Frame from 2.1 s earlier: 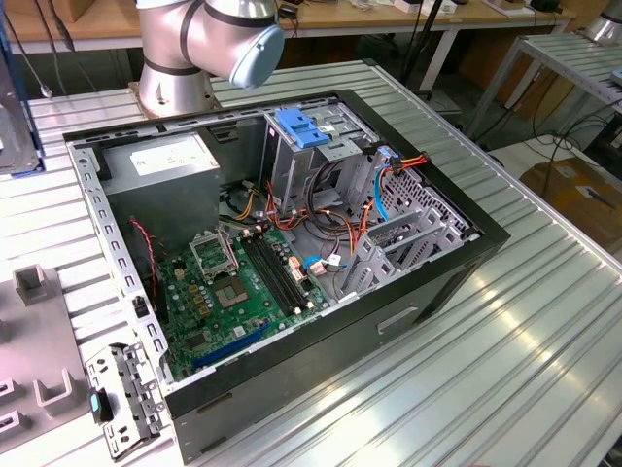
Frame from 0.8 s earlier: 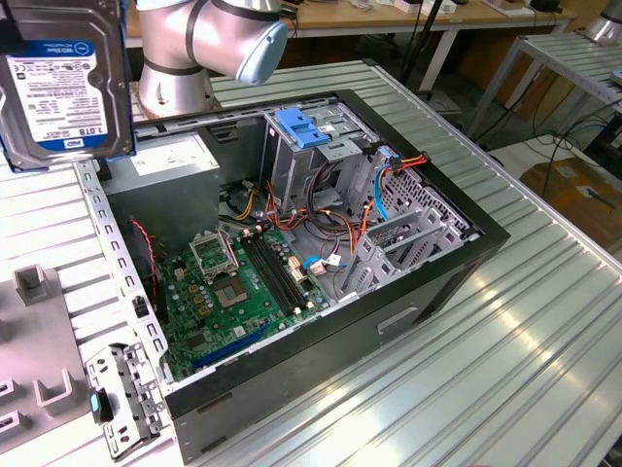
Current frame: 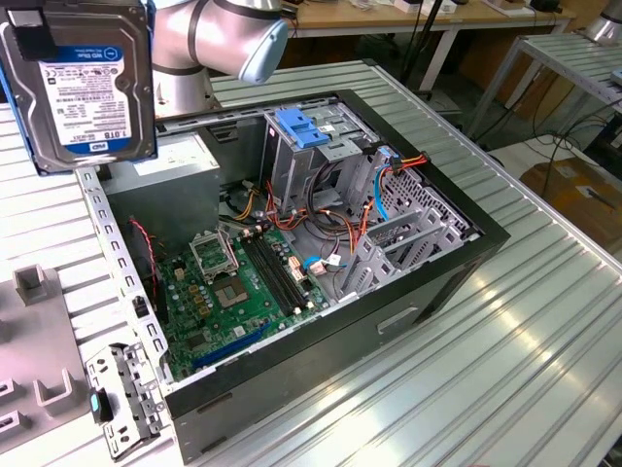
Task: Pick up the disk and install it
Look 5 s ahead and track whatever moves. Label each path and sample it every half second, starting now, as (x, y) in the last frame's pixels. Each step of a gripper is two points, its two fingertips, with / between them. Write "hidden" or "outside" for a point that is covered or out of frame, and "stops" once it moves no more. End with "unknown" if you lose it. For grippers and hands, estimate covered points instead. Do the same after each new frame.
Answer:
hard disk in blue caddy: (82, 88) (103, 90) (124, 92) (145, 95) (166, 97) (178, 96) (178, 96) (181, 99) (187, 103) (213, 104) (240, 104)
gripper: (39, 42)/(44, 58) (56, 48)/(61, 64) (67, 58)/(73, 75) (98, 61)/(106, 78) (132, 59)/(141, 75) (146, 58)/(155, 74) (146, 58)/(156, 74) (147, 57)/(156, 74) (155, 67)/(165, 84) (165, 72)/(176, 89) (203, 71)/(215, 87)

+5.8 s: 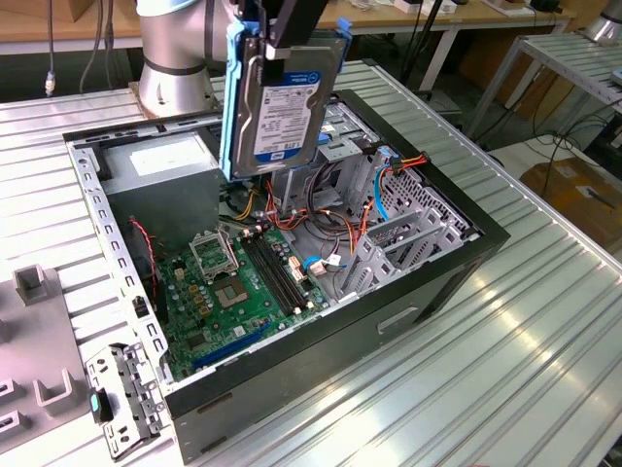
hard disk in blue caddy: (282, 105) (296, 106) (308, 112) (318, 121) (332, 139) (346, 151) (360, 159) (374, 166) (393, 166) (412, 166) (422, 166)
gripper: (260, 68)/(274, 83) (279, 69)/(293, 83) (285, 76)/(299, 90) (298, 91)/(313, 107) (313, 108)/(330, 125) (324, 121)/(341, 140) (335, 132)/(352, 152) (362, 134)/(380, 152) (388, 136)/(406, 154) (411, 137)/(429, 154) (418, 138)/(436, 154)

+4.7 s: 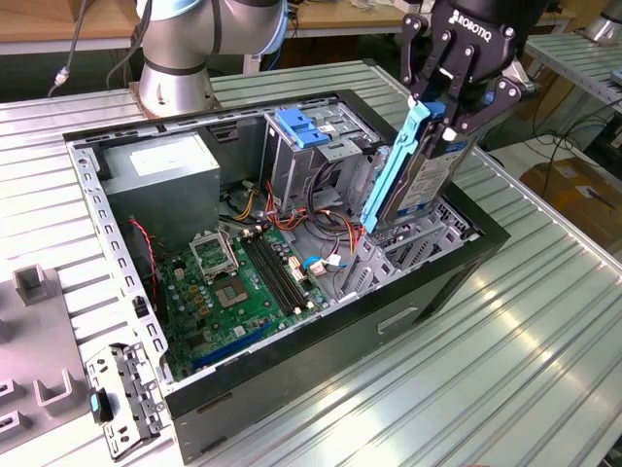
hard disk in blue caddy: (420, 166) (424, 166) (427, 169) (429, 173) (428, 178) (428, 178) (427, 179) (425, 180) (424, 182) stops
gripper: (416, 137)/(433, 154) (420, 138)/(438, 154) (422, 141)/(439, 157) (425, 147)/(442, 163) (425, 152)/(442, 169) (424, 152)/(442, 168) (423, 153)/(440, 170) (422, 154)/(439, 171) (421, 155)/(438, 172) (419, 158)/(436, 175) (418, 161)/(435, 178)

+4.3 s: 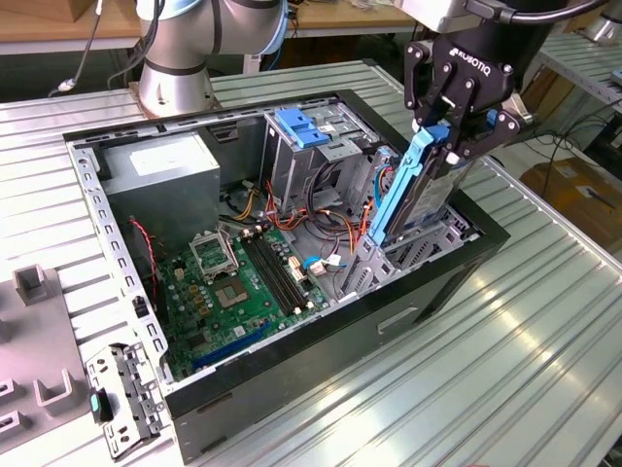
hard disk in blue caddy: (424, 183) (423, 184) (422, 186) (421, 187) (419, 191) (417, 194) (416, 196) (410, 209) (402, 225) (394, 241) (388, 254)
gripper: (420, 157)/(437, 174) (418, 160)/(435, 177) (418, 161)/(435, 178) (417, 162)/(434, 178) (415, 165)/(432, 182) (413, 169)/(430, 186) (413, 170)/(429, 186) (413, 169)/(430, 187) (408, 172)/(429, 193) (406, 181)/(421, 197) (406, 194)/(410, 199)

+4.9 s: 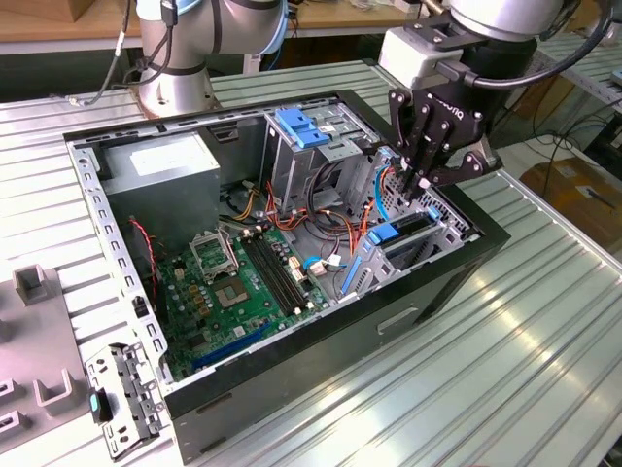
gripper: (407, 193)/(411, 198) (404, 203)/(404, 204) (401, 209)/(402, 210) (401, 210)/(401, 210) (401, 210)/(401, 210) (401, 210)/(401, 210) (409, 207)/(410, 207) (426, 200)/(426, 201) (432, 198)/(432, 198) (433, 197)/(434, 197) (439, 190)/(440, 190)

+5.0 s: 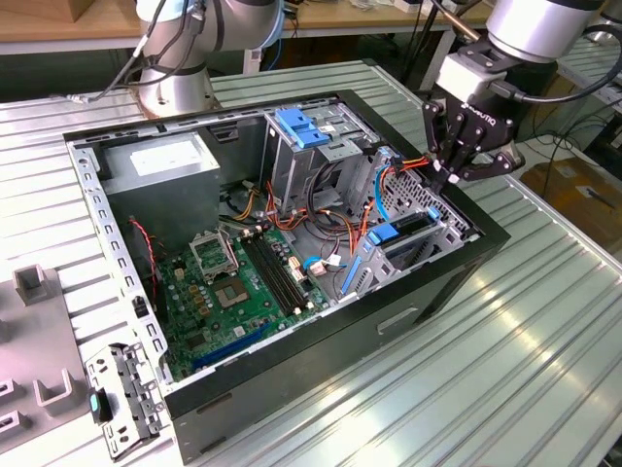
gripper: (439, 190)/(440, 190) (440, 184)/(440, 185) (440, 183)/(440, 184) (442, 179)/(443, 179) (443, 178)/(443, 178) (444, 175)/(444, 176) (444, 175)/(444, 175) (444, 175)/(444, 175) (444, 175)/(445, 175) (446, 174)/(447, 174) (447, 169)/(448, 169)

